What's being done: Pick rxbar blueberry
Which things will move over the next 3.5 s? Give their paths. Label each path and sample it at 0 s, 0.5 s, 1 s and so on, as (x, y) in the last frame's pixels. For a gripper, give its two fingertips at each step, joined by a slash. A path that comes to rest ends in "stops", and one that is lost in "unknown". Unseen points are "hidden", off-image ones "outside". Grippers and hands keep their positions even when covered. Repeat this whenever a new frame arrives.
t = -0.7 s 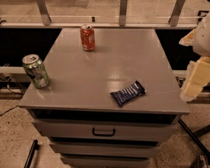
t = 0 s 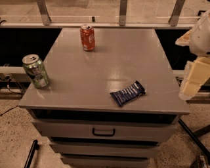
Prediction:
dark blue RXBAR snack bar: (128, 94) (128, 94) (128, 94) (128, 94) (128, 94) (127, 93) (128, 84) (129, 75)
robot gripper: (176, 43)/(184, 98) (150, 46)/(168, 94) (129, 53)/(156, 95) (118, 63)/(145, 98) (120, 78)/(136, 99) (123, 85)/(133, 98) (125, 77)/(134, 90) (127, 70)/(136, 82)

